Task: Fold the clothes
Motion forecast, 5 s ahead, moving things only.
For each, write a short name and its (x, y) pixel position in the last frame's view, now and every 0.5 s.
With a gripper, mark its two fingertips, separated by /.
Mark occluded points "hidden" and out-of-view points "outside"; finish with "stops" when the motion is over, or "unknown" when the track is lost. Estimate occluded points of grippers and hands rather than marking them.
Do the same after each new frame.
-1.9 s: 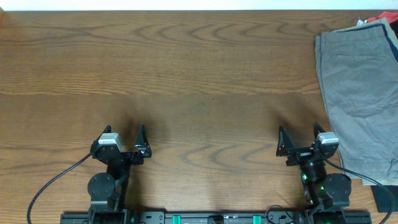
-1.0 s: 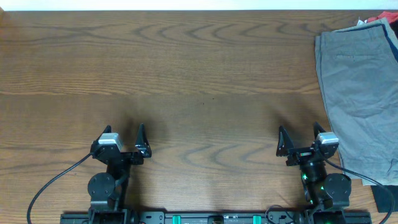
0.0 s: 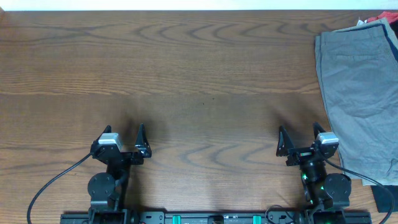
right gripper: (281, 126)/(316, 123) (281, 126)/(316, 123) (277, 128)/(311, 124) (272, 141)/(293, 125) (277, 129)/(302, 113) (305, 70)/(314, 44) (305, 67)/(314, 44) (305, 64)/(314, 45) (307, 63)/(317, 47) (316, 56)/(318, 52) (329, 42)/(331, 39)

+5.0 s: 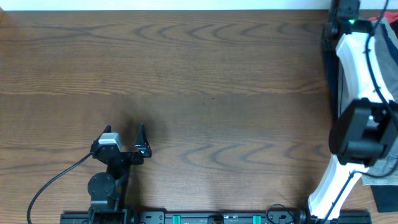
grey shorts: (372, 100) (338, 100) (257, 102) (231, 111) (228, 113) (228, 113) (228, 113) (227, 106) (229, 103) stops
right gripper: (330, 41)/(332, 38) (277, 33)/(279, 30) (186, 72)/(187, 68) (183, 105)/(177, 91) (270, 85)/(271, 66) (293, 105)/(298, 87) (289, 113)/(293, 104) (290, 101)/(292, 98) (294, 89)/(296, 81) (276, 74)/(282, 56) (219, 85)/(221, 71)

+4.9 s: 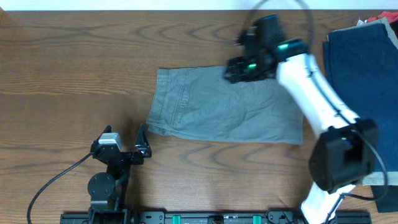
grey shorts: (231, 102) (230, 102) (220, 108) (219, 112) (222, 111) (222, 111) (225, 112) (229, 113) stops
right gripper: (228, 80)/(231, 63) (195, 101)/(195, 93) (173, 119)/(170, 114) (176, 111)/(173, 99) (223, 85)/(222, 67) (266, 93)/(267, 72) (281, 108)/(282, 94) (292, 118)/(294, 111) (310, 108)/(316, 97) (327, 98)/(337, 84) (341, 90)/(354, 73)

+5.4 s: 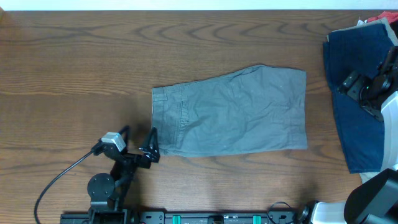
grey shorts: (231, 113) (231, 113) (231, 113) (231, 113) (231, 113) (232, 113) (216, 112) (187, 109) (210, 109) stops
left gripper: (128, 126)/(154, 128) (152, 126)/(167, 132) (157, 111)/(163, 118) (161, 102)/(166, 115) (164, 106)/(169, 118) (161, 115)/(165, 121) (151, 110)/(153, 113) (138, 92)/(140, 95) (197, 101)/(198, 104) (218, 112)/(220, 114) (215, 118)/(217, 119)

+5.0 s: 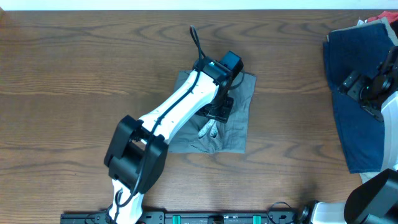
grey shorts: (211, 111) (212, 111) (212, 111) (215, 112) (214, 112) (214, 112) (215, 112) (189, 106) (146, 96) (119, 83) (92, 70)
left gripper: (215, 118)/(217, 119) (218, 103)/(226, 111) (228, 116)/(234, 119) (239, 129)/(243, 132) (210, 80)/(216, 95) (174, 88)/(181, 102) (182, 108)/(187, 115) (160, 113)/(162, 116) (113, 110)/(115, 113) (98, 100)/(100, 103) (83, 91)/(85, 93)

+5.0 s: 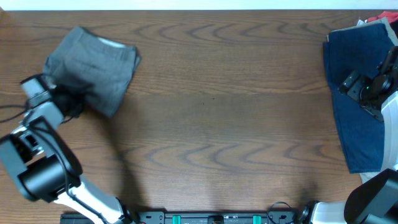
grey shorts: (92, 70) (98, 57) (103, 44) (109, 39) stops
left gripper: (83, 91)/(85, 93) (93, 78)/(95, 80) (102, 65)/(106, 67) (114, 55)/(121, 59) (100, 48)/(115, 58) (95, 66)/(112, 80) (106, 103)/(123, 116) (121, 146)/(136, 154) (123, 146)/(137, 151) (112, 135)/(143, 130) (114, 133)/(143, 128)

